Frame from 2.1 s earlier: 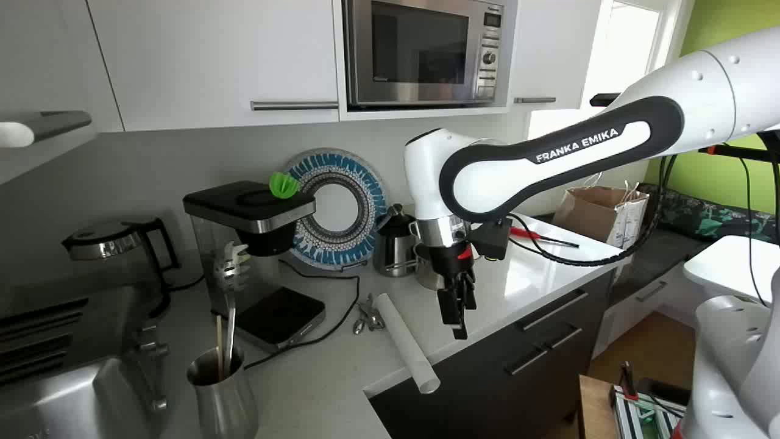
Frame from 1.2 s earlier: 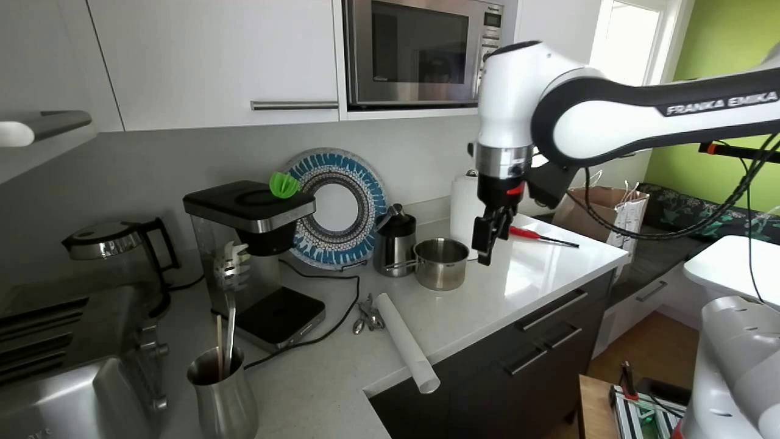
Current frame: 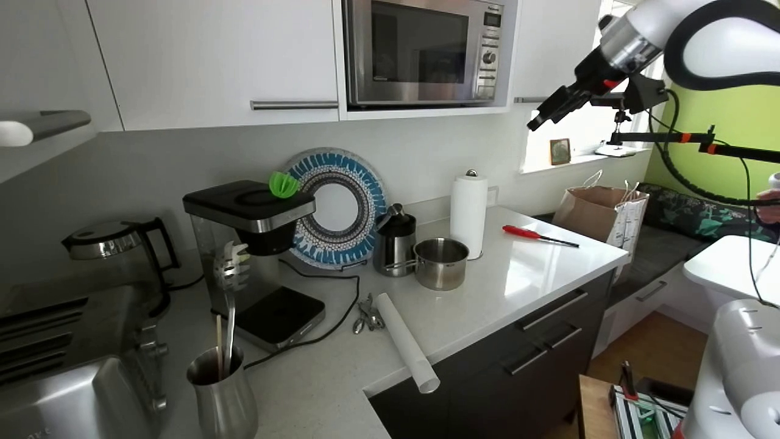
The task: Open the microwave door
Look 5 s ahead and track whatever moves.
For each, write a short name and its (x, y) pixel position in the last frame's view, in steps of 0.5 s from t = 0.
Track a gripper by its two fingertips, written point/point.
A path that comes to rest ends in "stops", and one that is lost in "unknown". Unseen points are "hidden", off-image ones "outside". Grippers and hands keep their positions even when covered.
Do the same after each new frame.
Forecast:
gripper: (549, 122)/(529, 130) (573, 100)/(553, 101) (547, 75)/(527, 76) (511, 82)/(503, 83) (514, 80)/(514, 80) (509, 91)/(509, 91) (509, 94)/(508, 94) (502, 92)/(501, 92) (494, 94)/(494, 94) stops

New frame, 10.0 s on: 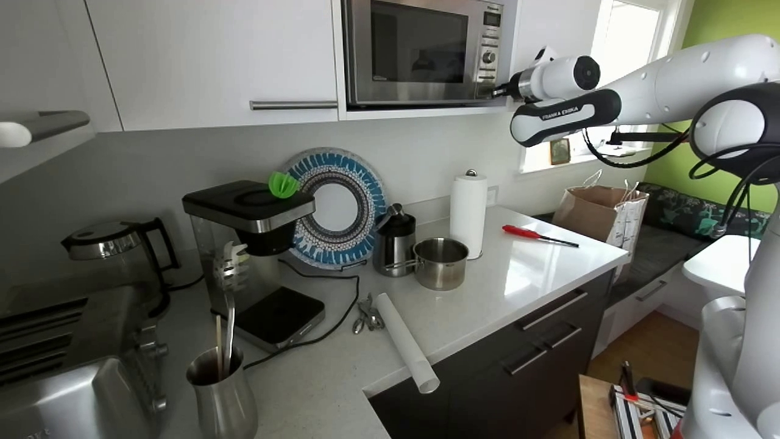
gripper: (494, 91)/(494, 91) (496, 74)/(496, 74) (493, 73)/(492, 73) (490, 76)/(489, 77) (496, 87)/(496, 87) (497, 89)/(497, 90) (496, 89)/(496, 89) (487, 89)/(487, 89) (493, 92)/(493, 92) (487, 90)/(487, 91) (483, 90)/(483, 90)

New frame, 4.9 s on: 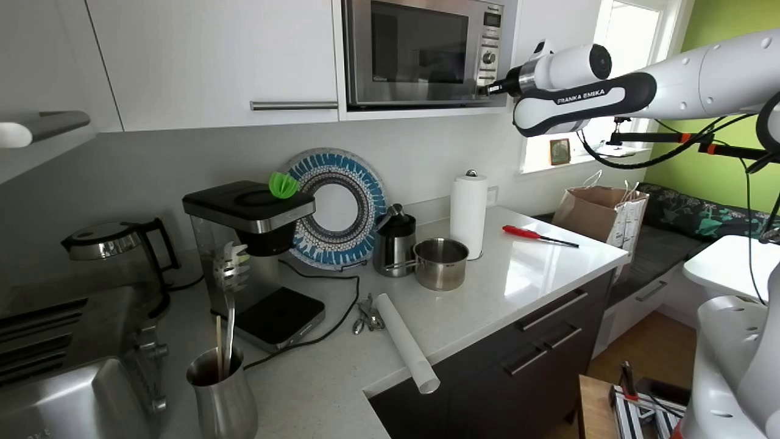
gripper: (483, 90)/(483, 91) (485, 91)/(485, 92) (484, 92)/(484, 92) (482, 93)/(481, 93) (486, 89)/(486, 89) (531, 77)/(531, 78) (537, 89)/(531, 92) (510, 87)/(494, 95) (497, 95)/(482, 101) (500, 90)/(485, 95) (484, 91)/(469, 97)

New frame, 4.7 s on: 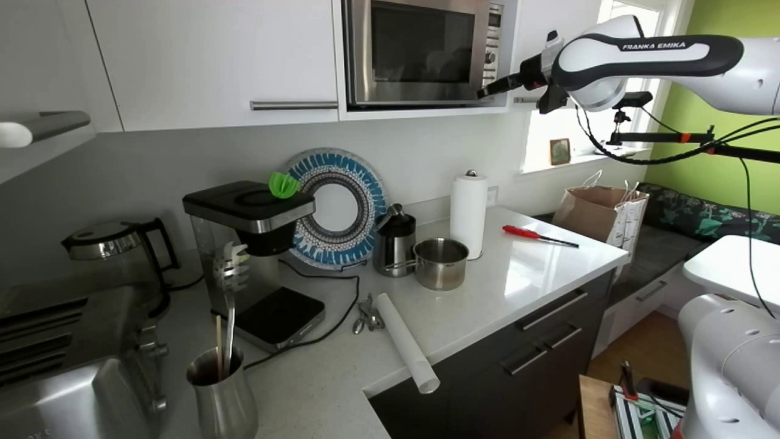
gripper: (493, 91)/(478, 96) (480, 92)/(465, 98) (499, 91)/(490, 100) (528, 91)/(522, 101) (494, 87)/(481, 97) (490, 95)/(470, 104) (480, 96)/(462, 103) (492, 96)/(481, 101) (515, 100)/(512, 102) (520, 86)/(512, 90) (511, 84)/(505, 90)

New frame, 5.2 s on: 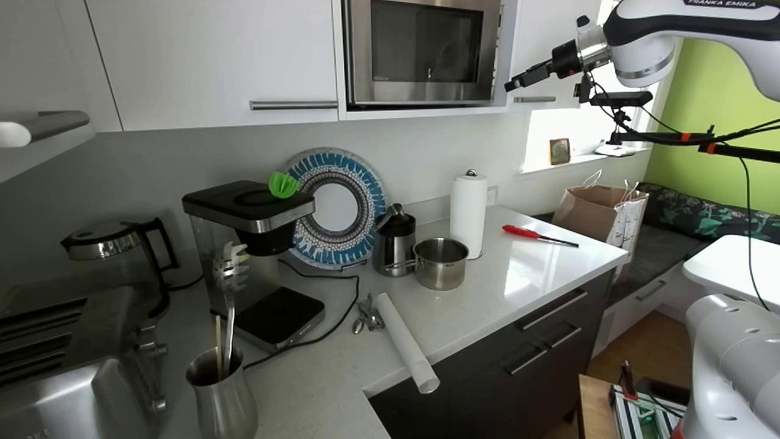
stainless steel microwave door: (425, 44) (425, 44) (425, 44) (428, 43) (432, 42) (436, 40) (438, 39) stops
gripper: (511, 83)/(505, 90) (494, 86)/(487, 92) (487, 84)/(479, 89) (491, 92)/(491, 92) (508, 93)/(520, 90) (532, 86)/(554, 79) (570, 58)/(590, 54) (523, 65)/(536, 62) (500, 67)/(513, 64) (525, 63)/(553, 55) (506, 70)/(543, 58)

